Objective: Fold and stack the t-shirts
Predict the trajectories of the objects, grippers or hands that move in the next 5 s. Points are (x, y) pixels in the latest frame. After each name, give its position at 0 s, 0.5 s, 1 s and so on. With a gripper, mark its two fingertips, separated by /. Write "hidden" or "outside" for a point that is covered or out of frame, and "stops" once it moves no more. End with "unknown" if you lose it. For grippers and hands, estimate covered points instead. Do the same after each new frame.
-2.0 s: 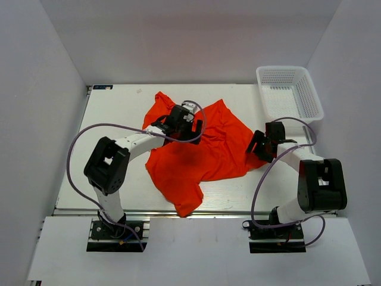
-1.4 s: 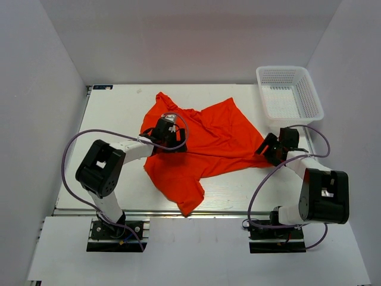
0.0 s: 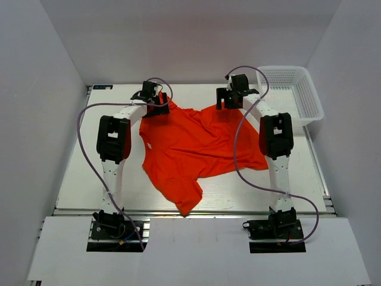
red t-shirt: (198, 148) (189, 134) (188, 130) (188, 130) (188, 130) (188, 130) (188, 131) (188, 132) (188, 133) (189, 134) (193, 131)
robot's left gripper: (151, 116)/(166, 113) (144, 104)/(159, 102) (144, 100)/(158, 99) (142, 97)/(157, 95) (149, 173)/(165, 169) (153, 186)/(164, 183) (164, 187)/(164, 187) (158, 195)/(158, 195) (158, 196)/(158, 196) (157, 198)/(157, 198) (162, 189)/(162, 189)
robot's right gripper: (217, 108)/(231, 107) (225, 99)/(237, 101) (227, 95)/(239, 98) (217, 96)/(233, 96) (240, 152)/(257, 157) (244, 160)/(257, 165) (249, 158)/(258, 162) (250, 157)/(257, 160) (254, 160)/(254, 160) (258, 163)/(258, 163) (258, 171)/(258, 171)

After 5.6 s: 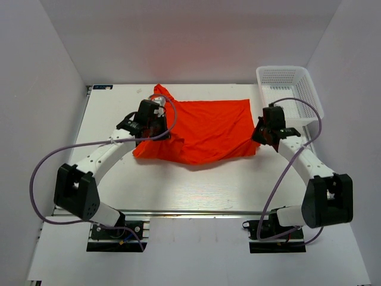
red t-shirt: (198, 129) (197, 127) (196, 126) (196, 125) (196, 125) (196, 125) (195, 125) (194, 127) (194, 132) (194, 135) (194, 135)
robot's left gripper: (170, 136)/(170, 136) (160, 119)/(160, 119) (164, 112)/(164, 112) (143, 114)/(159, 113) (132, 142)/(146, 139) (136, 144)/(136, 144) (135, 144)/(135, 144) (125, 145)/(125, 145) (130, 159)/(130, 159) (114, 157)/(129, 145) (137, 129)/(150, 125)
robot's right gripper: (253, 138)/(253, 138) (253, 128)/(253, 128) (253, 123)/(253, 123) (239, 117)/(255, 121) (245, 136)/(262, 141) (248, 143)/(263, 149) (253, 147)/(253, 147) (261, 145)/(261, 145) (263, 151)/(263, 151) (255, 142)/(272, 148) (203, 122)/(216, 119)

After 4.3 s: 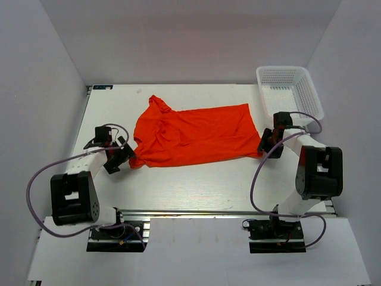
robot's left gripper: (120, 169)/(134, 157) (122, 132)/(136, 124) (147, 119)/(158, 117) (158, 122)/(162, 122) (161, 122)/(161, 122) (161, 122)/(161, 122) (161, 117)/(161, 117) (165, 106)/(165, 106) (152, 110)/(167, 111) (147, 91)/(162, 90) (155, 97)/(155, 97)
robot's right gripper: (259, 152)/(269, 157) (233, 130)/(249, 130) (181, 121)/(192, 117) (175, 127)/(181, 125) (175, 129)/(180, 127) (176, 130)/(176, 130) (180, 125)/(180, 125) (185, 118)/(185, 118) (186, 118)/(191, 117) (206, 102)/(222, 102) (224, 100)/(240, 100)

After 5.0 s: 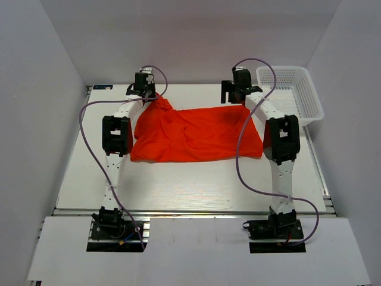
red t-shirt: (195, 133) (194, 131) (194, 130) (194, 130) (194, 130) (195, 129) (196, 136) (196, 140) stops
robot's left gripper: (155, 97)/(155, 97) (156, 92)/(156, 92) (156, 95)/(156, 95) (157, 93)/(157, 93) (158, 92)/(158, 92) (153, 95)/(153, 95) (145, 116)/(145, 116) (142, 137)/(142, 137) (135, 157)/(151, 152) (143, 130)/(159, 126) (153, 134)/(168, 132)
robot's right gripper: (224, 100)/(240, 100) (230, 104)/(245, 104) (236, 98)/(251, 99) (236, 102)/(252, 103) (245, 104)/(245, 104) (251, 98)/(251, 98) (256, 109)/(256, 109) (262, 121)/(262, 121) (255, 132)/(270, 136) (232, 129)/(247, 130) (224, 134)/(238, 135)

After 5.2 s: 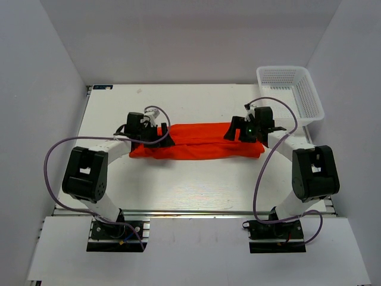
robot's left gripper: (161, 144)/(175, 144) (165, 145)/(178, 149) (158, 140)/(173, 142) (171, 149)/(184, 152) (169, 158)/(185, 161) (139, 147)/(156, 145) (144, 152)/(154, 150) (151, 140)/(151, 140) (139, 132)/(139, 132) (128, 132)/(143, 125) (152, 132)/(167, 129)
robot's right gripper: (225, 137)/(238, 139) (225, 137)/(239, 139) (227, 138)/(242, 139) (229, 140)/(244, 141) (229, 139)/(244, 140) (229, 139)/(244, 140) (230, 141)/(245, 141) (232, 148)/(248, 150) (235, 145)/(251, 148) (233, 144)/(249, 146) (230, 122)/(245, 124)

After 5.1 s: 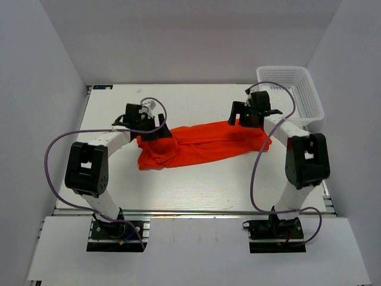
red t-shirt: (200, 144) (199, 142) (187, 141) (179, 142) (179, 142) (179, 142) (179, 142) (179, 143) (180, 144) (181, 133) (180, 127)
robot's left gripper: (157, 138)/(171, 136) (155, 134)/(169, 130) (177, 96)/(187, 94) (183, 93)/(193, 90) (164, 31)/(180, 32) (148, 141)/(164, 137) (150, 186)/(163, 181) (163, 190)/(166, 189) (165, 194)/(165, 194) (173, 168)/(173, 168) (171, 139)/(171, 139)
robot's right gripper: (229, 123)/(244, 124) (229, 141)/(244, 144) (184, 191)/(195, 184) (172, 198)/(180, 186) (178, 193)/(188, 180) (196, 195)/(208, 184) (191, 195)/(206, 188) (188, 191)/(199, 188) (192, 190)/(192, 190) (190, 169)/(190, 169) (192, 140)/(192, 140)

